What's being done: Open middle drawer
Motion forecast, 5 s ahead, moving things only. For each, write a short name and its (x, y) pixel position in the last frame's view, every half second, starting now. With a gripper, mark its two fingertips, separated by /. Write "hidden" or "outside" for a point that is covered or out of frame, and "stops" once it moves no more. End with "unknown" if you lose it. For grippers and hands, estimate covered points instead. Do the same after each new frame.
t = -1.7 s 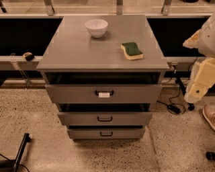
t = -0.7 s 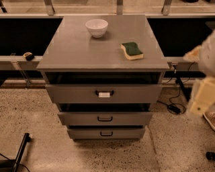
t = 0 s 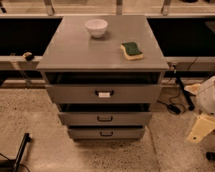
robot gripper: (184, 88)/(188, 142) (174, 95)/(172, 143) (166, 99)/(162, 144) (153, 102)/(151, 146) (142, 104)/(142, 146) (136, 106)/(137, 147) (134, 111)/(134, 150) (132, 112)/(134, 149) (131, 112)/(134, 148) (130, 111)/(134, 146) (133, 109)/(135, 142)

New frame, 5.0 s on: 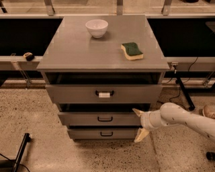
robot gripper: (133, 109)/(135, 142) (133, 108)/(135, 140) (133, 109)/(133, 137) (132, 109)/(131, 134) (131, 110)/(129, 133) (129, 112)/(128, 133) (127, 113)/(126, 134) (129, 109)/(127, 138) (130, 106)/(128, 138) (128, 108)/(127, 136) (126, 114)/(125, 130)

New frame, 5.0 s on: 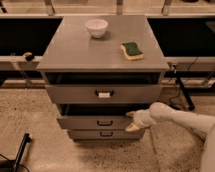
gray drawer with black handle: (105, 118) (105, 119) (105, 120) (105, 122) (105, 125) (105, 127) stops
robot gripper: (126, 114)/(125, 130) (125, 117)/(125, 129) (124, 119)/(124, 131) (124, 123)/(125, 136) (125, 129)/(126, 142) (126, 132)/(128, 144) (127, 130)/(128, 139) (125, 125)/(126, 131) (121, 121)/(122, 123) (120, 123)/(120, 125) (118, 127)/(118, 129)

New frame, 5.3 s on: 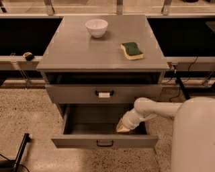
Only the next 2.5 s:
gray drawer with black handle: (105, 127) (105, 128) (105, 131) (105, 133) (105, 135) (105, 136)
robot gripper: (117, 129)/(117, 131) (118, 133)/(119, 136) (119, 139)/(120, 141) (120, 141)/(122, 144) (122, 144)/(123, 146) (123, 145)/(124, 148)

